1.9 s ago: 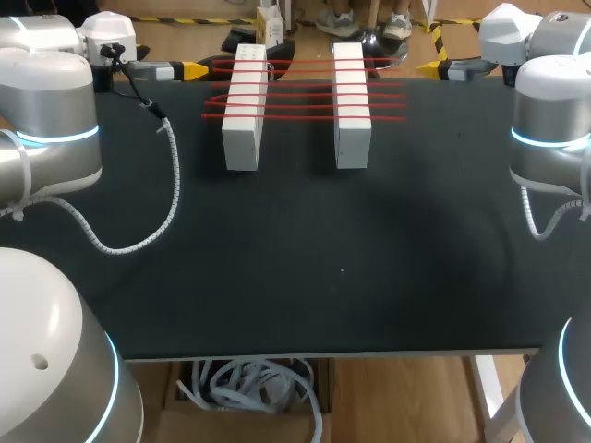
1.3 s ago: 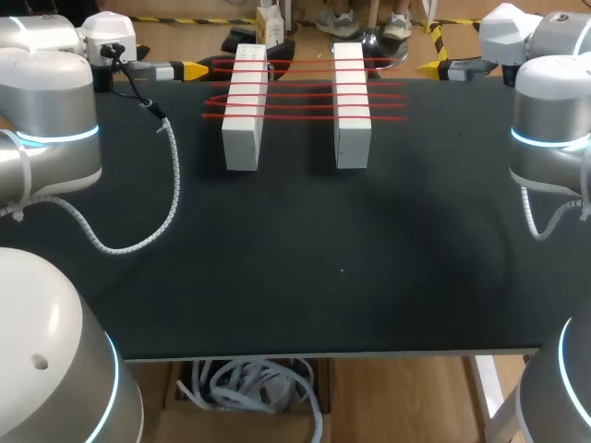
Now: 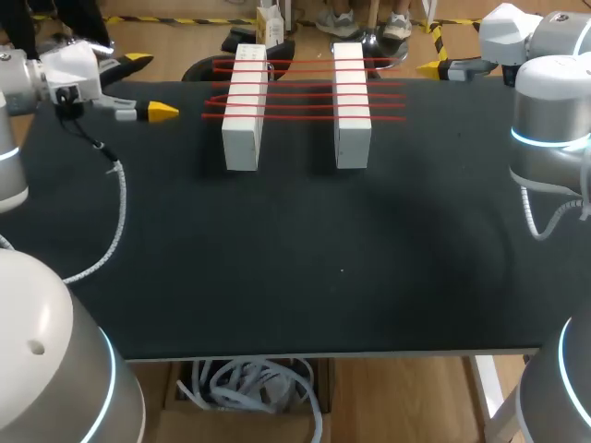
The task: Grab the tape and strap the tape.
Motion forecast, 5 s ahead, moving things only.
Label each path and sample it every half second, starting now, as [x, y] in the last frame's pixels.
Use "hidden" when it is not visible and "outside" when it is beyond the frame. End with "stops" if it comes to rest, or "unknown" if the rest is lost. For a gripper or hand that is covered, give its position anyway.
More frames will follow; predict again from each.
robot's left gripper: [164, 83] [179, 96] [183, 111] [186, 119] [191, 118] [195, 115] [199, 116] [201, 116] stops

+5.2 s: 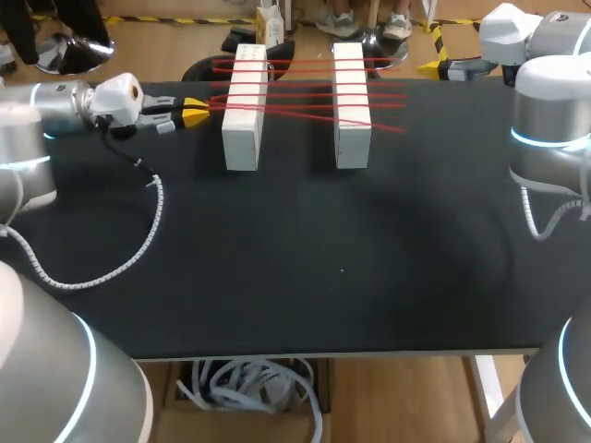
red zip tie: [305, 115] [300, 108] [303, 104] [301, 112] [308, 105] [325, 92] [325, 97] [332, 81] [338, 72] [341, 67] [339, 67]
robot's left gripper: [203, 110] [198, 98] [202, 97] [202, 93] [202, 92] [215, 85] [213, 87] [213, 80] stops

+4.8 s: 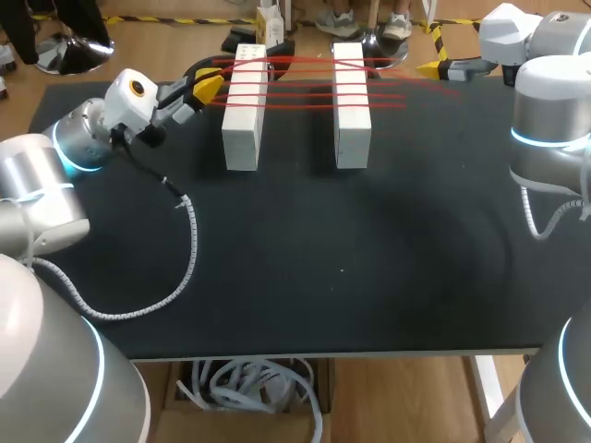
robot's right gripper: [448, 49] [467, 48] [489, 66] [485, 73] [475, 83] [459, 92] [449, 95] [452, 96] [442, 107] [424, 101] [419, 79]

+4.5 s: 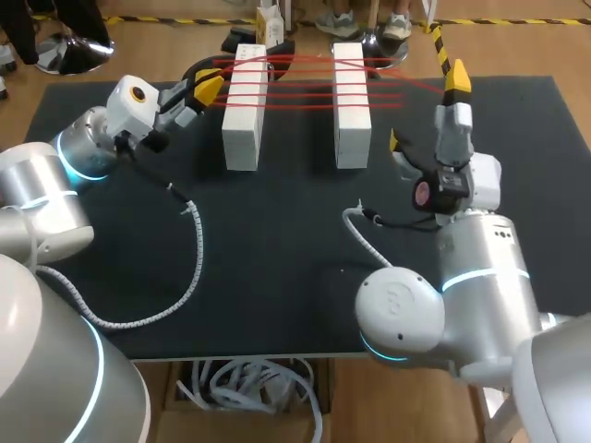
red zip tie: [340, 65] [341, 62] [341, 60] [342, 58] [342, 57] [342, 57] [342, 54] [343, 52] [339, 62] [337, 71] [338, 75]
robot's right gripper: [424, 101] [419, 79] [426, 64] [431, 64] [425, 61] [417, 62] stops

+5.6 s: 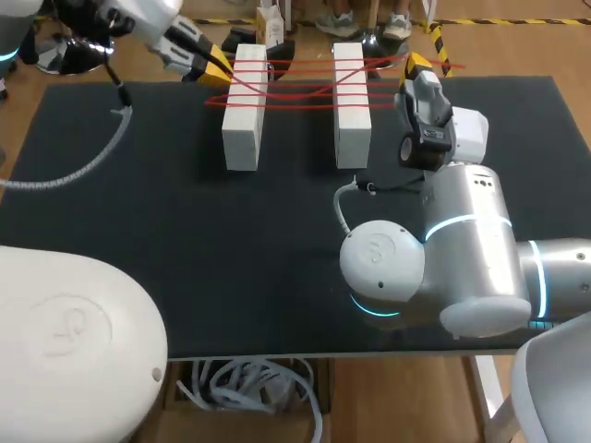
red zip tie: [336, 83] [338, 82] [343, 85] [345, 85] [349, 85] [356, 86] [353, 82] [350, 80] [349, 78] [345, 76] [343, 76]
robot's left gripper: [226, 72] [234, 58] [245, 58] stops
robot's right gripper: [413, 64] [413, 64] [413, 64] [413, 65] [417, 61] [420, 60] [417, 43] [417, 39] [399, 30] [395, 31] [391, 29]

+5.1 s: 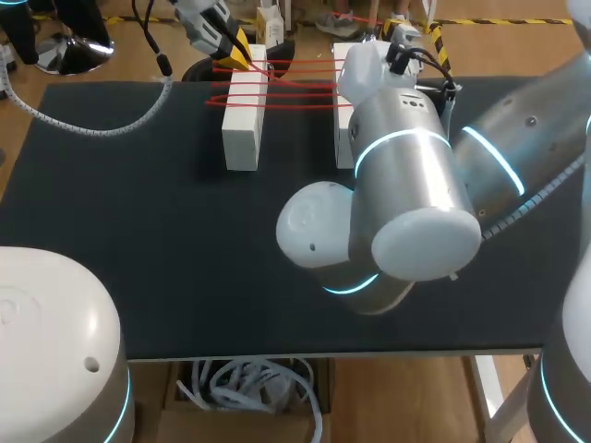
red zip tie: [343, 76] [343, 76] [343, 76] [338, 77] [329, 78] [320, 80] [313, 79] [307, 78] [302, 79] [298, 79] [296, 78]
robot's right gripper: [391, 29] [391, 30] [391, 29] [391, 28] [368, 43] [346, 50] [337, 46] [325, 49] [318, 53] stops

